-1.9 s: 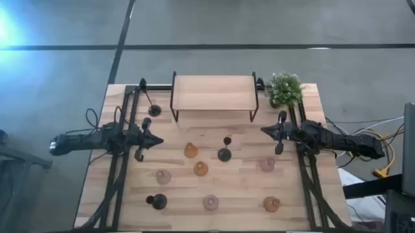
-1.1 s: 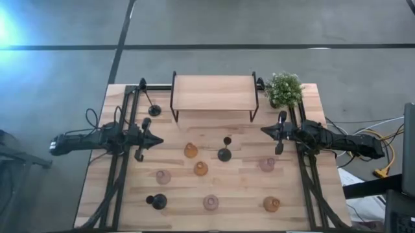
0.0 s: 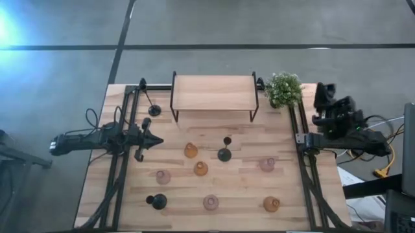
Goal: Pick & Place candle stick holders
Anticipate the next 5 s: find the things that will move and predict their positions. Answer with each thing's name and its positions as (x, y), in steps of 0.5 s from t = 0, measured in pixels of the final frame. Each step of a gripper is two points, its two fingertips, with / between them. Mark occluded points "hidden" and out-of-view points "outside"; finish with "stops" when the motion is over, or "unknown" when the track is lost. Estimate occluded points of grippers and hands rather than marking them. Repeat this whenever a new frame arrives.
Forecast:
black candlestick holder: (225, 150) (225, 150) (225, 150) (225, 150) (225, 150) (225, 150) (225, 150) (226, 143) (228, 134) (230, 116) (221, 93)
robot's right gripper: (316, 84)/(316, 84) (272, 88)/(272, 88) (250, 117)/(250, 117) (246, 138)/(246, 138) (243, 149)/(243, 149) (241, 147)/(241, 147) (238, 145)/(239, 141) (222, 150)/(224, 144) (221, 140)/(221, 140) (226, 107)/(226, 107) (217, 83)/(217, 83)

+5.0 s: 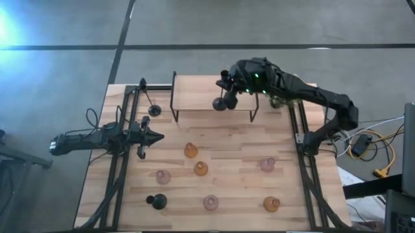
black candlestick holder: (221, 93) (215, 77) (213, 73) (211, 73) (210, 73) (208, 73) stops
robot's right gripper: (217, 83)/(217, 83) (208, 67)/(208, 67) (209, 64)/(209, 64) (207, 64)/(207, 64) (206, 63)/(206, 63) (204, 65)/(204, 65) (199, 65)/(199, 65) (199, 67)/(199, 67) (200, 68)/(200, 68) (201, 72)/(203, 68) (215, 73)/(218, 66)

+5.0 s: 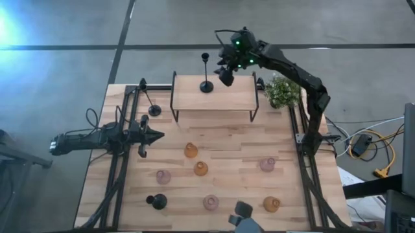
black candlestick holder: (150, 101) (150, 101) (150, 101) (150, 101) (150, 101) (150, 101) (150, 101) (150, 101) (148, 100) (141, 96) (151, 102)
robot's left gripper: (165, 136)/(165, 136) (163, 129)/(163, 129) (153, 115)/(154, 115) (145, 107)/(146, 108) (139, 103)/(145, 106) (140, 100)/(148, 103) (141, 96)/(149, 98) (144, 93)/(151, 96) (150, 89)/(152, 90) (143, 80)/(144, 81) (156, 89)/(157, 90)
robot's right gripper: (215, 73)/(218, 66) (227, 95)/(227, 89) (236, 107)/(237, 105) (239, 109)/(239, 108) (234, 105)/(235, 103) (233, 103)/(233, 101) (233, 103)/(233, 101) (232, 101)/(233, 100) (232, 100)/(233, 99) (232, 101)/(233, 99) (233, 107)/(233, 105)

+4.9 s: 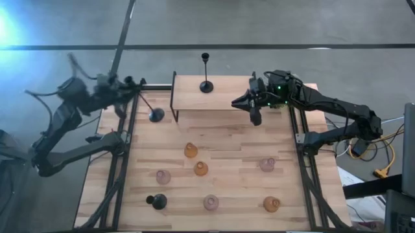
black candlestick holder: (146, 102) (170, 103) (195, 104) (211, 105) (213, 106) (214, 105) (218, 103) (227, 99) (233, 93) (229, 84) (224, 76)
robot's left gripper: (152, 86)/(152, 87) (189, 95)/(190, 96) (212, 90)/(212, 92) (218, 94)/(217, 95) (218, 92)/(218, 94) (218, 92)/(218, 94) (215, 84)/(215, 91) (186, 76)/(188, 87) (170, 81)/(172, 90) (168, 84)/(171, 92) (164, 81)/(169, 89)
robot's right gripper: (232, 105)/(232, 104) (235, 105)/(235, 103) (229, 106)/(229, 104) (220, 104)/(219, 98) (214, 102)/(213, 97) (207, 97)/(207, 96) (217, 94)/(217, 94) (232, 94)/(232, 94) (231, 85)/(231, 85) (225, 73)/(225, 73) (220, 68)/(220, 68)

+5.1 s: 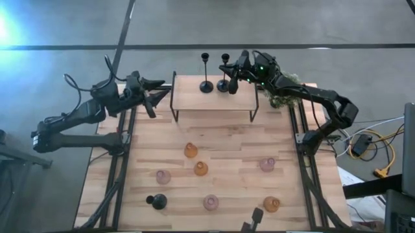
robot's left gripper: (164, 81)/(168, 89) (164, 80)/(168, 88) (164, 80)/(168, 88) (164, 80)/(168, 88) (164, 80)/(168, 88) (164, 80)/(168, 88) (164, 80)/(168, 88) (164, 80)/(168, 88) (164, 80)/(168, 88) (166, 87)/(170, 95) (154, 132)/(154, 138)
robot's right gripper: (220, 67)/(220, 67) (220, 67)/(220, 67) (220, 67)/(220, 67) (221, 67)/(221, 67) (221, 67)/(221, 67) (220, 67)/(220, 67) (220, 67)/(221, 67) (220, 69)/(222, 65) (223, 73)/(226, 67) (239, 77)/(242, 71) (250, 83)/(252, 78)

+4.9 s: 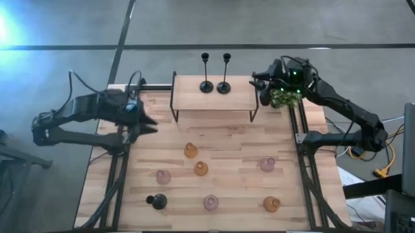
black candlestick holder: (157, 201) (157, 201) (157, 201) (157, 201) (157, 201) (157, 201) (157, 201) (157, 201) (158, 203) (169, 174) (193, 127)
robot's left gripper: (157, 124)/(157, 130) (145, 166)/(145, 171) (141, 179)/(141, 185) (142, 196)/(141, 202) (152, 196)/(150, 202) (154, 199)/(151, 205) (154, 202)/(151, 207) (159, 200)/(157, 206) (161, 200)/(161, 202) (173, 167)/(173, 168) (195, 120)/(196, 121)

